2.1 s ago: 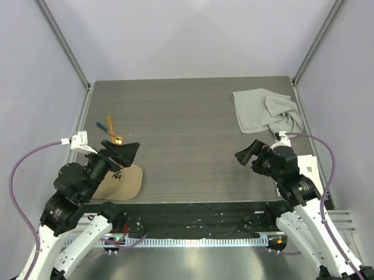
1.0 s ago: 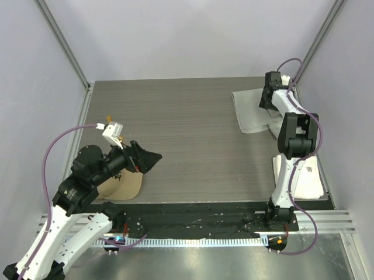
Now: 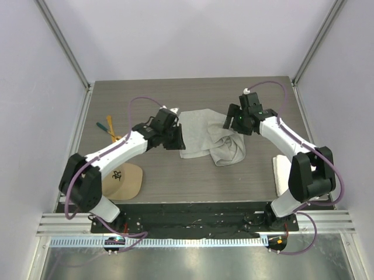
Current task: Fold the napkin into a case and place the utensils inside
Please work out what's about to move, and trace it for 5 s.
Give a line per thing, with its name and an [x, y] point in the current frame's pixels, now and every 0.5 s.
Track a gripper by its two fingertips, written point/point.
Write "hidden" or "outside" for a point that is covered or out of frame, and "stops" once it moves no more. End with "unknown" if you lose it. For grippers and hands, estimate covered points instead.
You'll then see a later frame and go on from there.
robot's left gripper: [182, 147]/[185, 147] [184, 148]/[186, 148] [184, 152]/[185, 152] [184, 148]/[189, 148] [185, 148]/[187, 148] [181, 152]/[182, 152] [181, 151]/[184, 151] [183, 150]/[185, 150] [183, 147]/[183, 147] [175, 107]/[175, 107] [120, 93]/[120, 93]
robot's right gripper: [223, 128]/[237, 132] [212, 142]/[218, 145] [212, 141]/[216, 144] [218, 132]/[218, 132] [224, 126]/[224, 126] [224, 129]/[224, 129] [224, 130]/[224, 130] [223, 130]/[223, 130] [225, 130]/[225, 130] [250, 107]/[250, 107] [305, 123]/[305, 123]

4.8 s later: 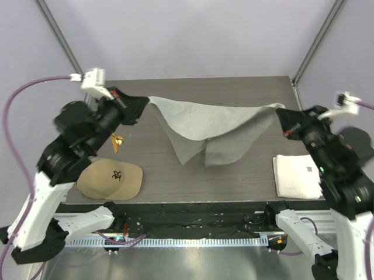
grey cloth napkin: [214, 127] [200, 161] [203, 160] [203, 144] [203, 137] [203, 137] [203, 137] [201, 135] stops
robot's left gripper: [148, 97]/[148, 97] [123, 91]/[123, 91] [153, 101]/[153, 101] [162, 92]/[162, 92] [145, 84]/[159, 76] [195, 148]/[209, 148] [192, 155]/[205, 157] [187, 150]/[202, 152] [185, 149]/[199, 150] [181, 147]/[195, 148] [178, 148]/[192, 149]
robot's right gripper: [278, 108]/[278, 108] [291, 120]/[291, 120] [250, 105]/[250, 105] [243, 94]/[244, 95] [252, 101]/[263, 109] [243, 156]/[257, 164] [244, 168]/[248, 171] [205, 128]/[218, 133] [212, 147]/[219, 150] [211, 152]/[216, 153] [213, 148]/[213, 148]

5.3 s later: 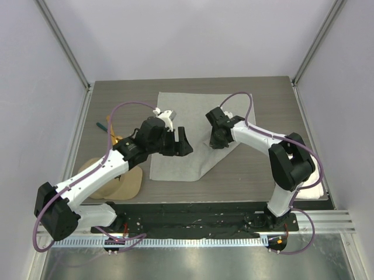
robot's left gripper: [178, 148]/[192, 149] [176, 148]/[190, 149] [175, 148]/[189, 148] [175, 147]/[189, 147] [175, 146]/[188, 146] [176, 142]/[188, 138] [173, 123]/[179, 119] [165, 116]/[171, 111] [160, 119]/[172, 111] [151, 145]/[164, 139] [148, 145]/[161, 139]
robot's right gripper: [215, 147]/[215, 147] [210, 146]/[214, 146] [211, 151]/[215, 151] [217, 150]/[217, 150] [237, 164]/[237, 164] [242, 153]/[259, 159] [232, 117]/[237, 118] [226, 110]/[231, 111] [231, 122]/[243, 124] [251, 171]/[259, 176] [248, 172]/[253, 176]

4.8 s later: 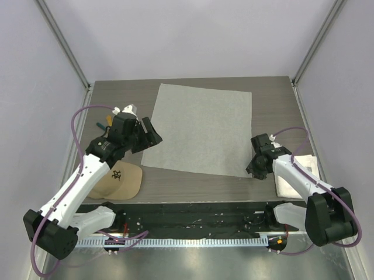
grey cloth napkin: [200, 131] [200, 131] [200, 131] [204, 132] [206, 134] [206, 134] [207, 134] [208, 138] [206, 132] [207, 123] [207, 120]
robot's left gripper: [147, 144]/[161, 138] [148, 145]/[162, 139] [147, 142]/[162, 137] [145, 163]/[157, 159] [146, 169]/[152, 167] [147, 171]/[153, 169] [151, 170]/[151, 170] [150, 165]/[150, 165] [151, 133]/[151, 133] [161, 101]/[161, 100] [159, 97]/[159, 97]
robot's right gripper: [250, 173]/[255, 176] [249, 175]/[253, 179] [251, 175]/[251, 175] [262, 174]/[262, 174] [263, 174]/[263, 174] [263, 173]/[263, 173] [263, 173]/[263, 173] [266, 175]/[266, 175] [256, 147]/[256, 147] [256, 113]/[256, 113] [259, 107]/[259, 107]

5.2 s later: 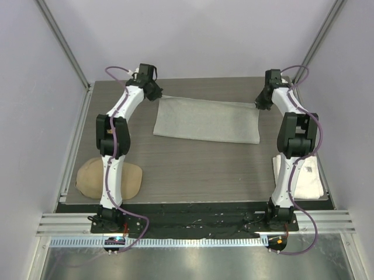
grey cloth napkin: [207, 120] [206, 120] [206, 119] [206, 118] [206, 118] [206, 119] [206, 124] [206, 128] stops
robot's left gripper: [160, 96]/[160, 96] [159, 97]/[159, 97] [158, 97]/[158, 97] [160, 96]/[160, 96] [153, 96]/[160, 90] [164, 118]/[168, 116] [156, 136]/[159, 134] [152, 131]/[158, 128] [162, 133]/[165, 131] [181, 132]/[181, 132] [197, 140]/[197, 140]
robot's right gripper: [258, 108]/[258, 108] [255, 106]/[255, 106] [254, 104]/[255, 104] [253, 103]/[257, 105] [252, 107]/[261, 113] [250, 127]/[253, 129] [259, 151]/[261, 152] [261, 135]/[268, 139] [256, 137]/[260, 140] [241, 142]/[241, 143] [209, 142]/[209, 142]

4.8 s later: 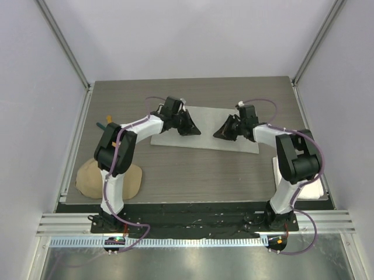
grey cloth napkin: [206, 128] [205, 129] [204, 129] [204, 129] [204, 130] [205, 131] [203, 131] [202, 132] stops
robot's left gripper: [200, 132]/[200, 132] [190, 143]/[190, 143] [186, 142]/[186, 142] [164, 138]/[164, 138] [156, 145]/[156, 145] [171, 141]/[171, 141] [168, 143]/[168, 143] [174, 142]/[174, 142] [178, 145]/[178, 145] [160, 137]/[162, 136] [200, 140]/[204, 141]
robot's right gripper: [215, 136]/[215, 136] [219, 149]/[219, 149] [245, 145]/[245, 145] [222, 144]/[222, 144] [248, 153]/[248, 153] [191, 141]/[191, 141] [199, 147]/[199, 147] [212, 152]/[212, 152] [220, 152]/[220, 152] [244, 153]/[245, 153] [250, 142]/[259, 148]

